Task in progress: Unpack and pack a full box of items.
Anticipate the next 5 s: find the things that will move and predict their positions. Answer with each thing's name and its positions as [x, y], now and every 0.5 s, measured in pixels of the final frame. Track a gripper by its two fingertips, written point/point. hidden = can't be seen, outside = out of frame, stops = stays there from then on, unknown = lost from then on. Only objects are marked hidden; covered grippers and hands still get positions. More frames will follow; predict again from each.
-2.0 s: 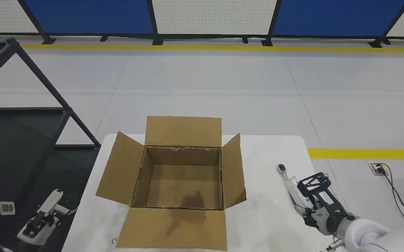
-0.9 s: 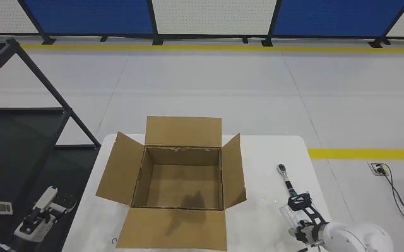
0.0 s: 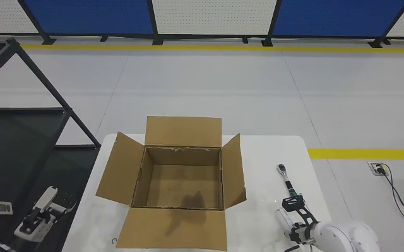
small white bottle: [287, 225] [287, 226] [282, 229] [276, 232] stops
robot's left gripper: [69, 195]/[52, 188] [69, 195]/[52, 188] [69, 195]/[52, 188] [69, 195]/[52, 188] [69, 195]/[52, 188] [69, 195]/[52, 188] [69, 195]/[52, 188] [69, 195]/[52, 188] [60, 195]/[33, 197] [62, 200]/[32, 207] [66, 199]/[36, 205]
robot's right gripper: [287, 234]/[296, 231] [286, 235]/[299, 232] [281, 236]/[307, 229] [280, 236]/[308, 227] [276, 237]/[304, 228] [275, 236]/[304, 226] [279, 217]/[315, 200] [277, 217]/[313, 201] [271, 199]/[302, 186] [273, 202]/[305, 187] [274, 220]/[303, 196]

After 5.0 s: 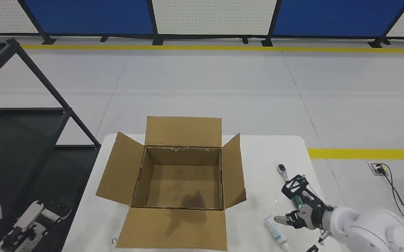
small white bottle: [276, 232] [277, 232] [277, 232] [277, 224] [276, 205] [268, 193] [254, 186] [219, 165] [196, 164] [187, 165] [181, 167]
robot's right gripper: [274, 220]/[303, 196] [272, 242]/[297, 215] [269, 241]/[292, 219] [274, 232]/[281, 225] [271, 211]/[280, 203] [260, 195]/[269, 185] [247, 194]/[255, 183] [210, 169]/[218, 156] [195, 170]/[202, 156] [179, 171]/[184, 159] [181, 170]/[186, 161]

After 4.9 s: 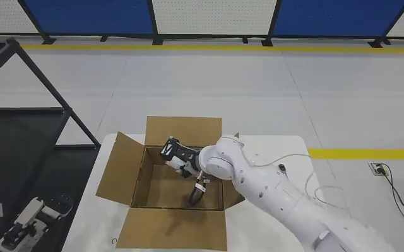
small white bottle: [181, 167] [184, 169] [189, 181] [191, 183] stops
robot's left gripper: [66, 196]/[36, 201] [66, 196]/[36, 201] [66, 196]/[36, 201] [66, 196]/[36, 201] [66, 196]/[36, 201] [66, 196]/[36, 201] [66, 196]/[36, 201] [66, 196]/[36, 201] [44, 185]/[6, 188] [28, 176]/outside [28, 176]/outside
robot's right gripper: [178, 170]/[183, 161] [181, 174]/[187, 166] [187, 187]/[193, 178] [185, 189]/[194, 175] [177, 179]/[186, 164] [166, 169]/[176, 153] [166, 176]/[193, 138] [167, 177]/[194, 139] [218, 138]/[273, 107] [318, 149]/[384, 148] [318, 168]/[370, 170]

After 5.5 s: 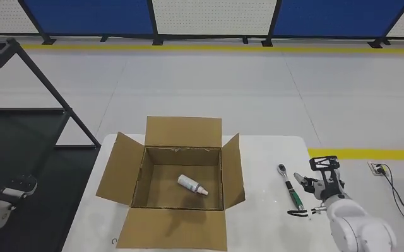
green-handled ratchet wrench: [290, 187] [290, 187] [290, 187] [290, 187] [290, 187] [290, 187] [290, 185] [287, 176] [283, 164] [279, 157] [259, 155]
robot's right gripper: [294, 174]/[337, 171] [285, 177]/[320, 177] [278, 181]/[312, 178] [279, 183]/[302, 181] [282, 181]/[296, 180] [282, 184]/[294, 183] [287, 183]/[288, 183] [293, 165]/[294, 165] [287, 159]/[288, 158] [273, 151]/[274, 151] [266, 150]/[267, 149]

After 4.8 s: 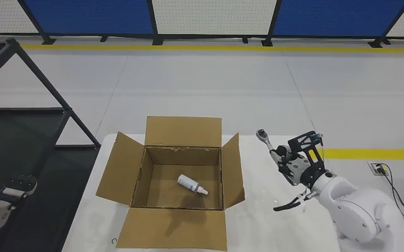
green-handled ratchet wrench: [277, 157] [231, 151] [191, 161] [189, 173] [187, 185] [182, 193] stops
robot's left gripper: [28, 176]/outside [39, 178]/[6, 172] [30, 181]/outside [30, 181]/outside [30, 181]/outside [30, 181]/outside [30, 181]/outside [30, 181]/outside [45, 183]/[14, 178] [54, 187]/[27, 185] [77, 186]/[59, 180]
robot's right gripper: [273, 151]/[274, 151] [228, 148]/[229, 147] [188, 160]/[188, 159] [188, 168]/[188, 167] [182, 182]/[182, 181] [175, 191]/[176, 191] [171, 198]/[177, 184] [165, 187]/[171, 172] [161, 188]/[178, 151] [163, 193]/[182, 151] [185, 172]/[211, 133]

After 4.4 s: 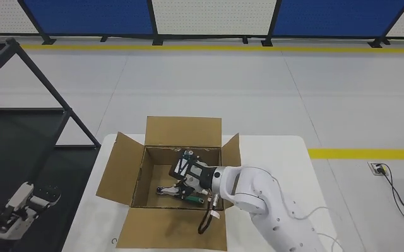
robot's left gripper: [54, 187]/[27, 185] [73, 187]/[56, 182] [82, 186]/[68, 175] [90, 184]/[75, 172] [107, 183]/[96, 175] [134, 188]/[131, 181] [143, 191]/[142, 181] [148, 195]/[152, 184] [148, 196]/[153, 182] [145, 193]/[149, 180] [143, 192]/[145, 179]
robot's right gripper: [163, 193]/[182, 151] [173, 176]/[198, 136] [233, 158]/[257, 134] [236, 152]/[257, 139] [220, 172]/[238, 161] [192, 180]/[209, 167] [182, 184]/[202, 174] [183, 187]/[203, 177] [183, 191]/[203, 181] [184, 188]/[201, 177] [190, 198]/[200, 177]

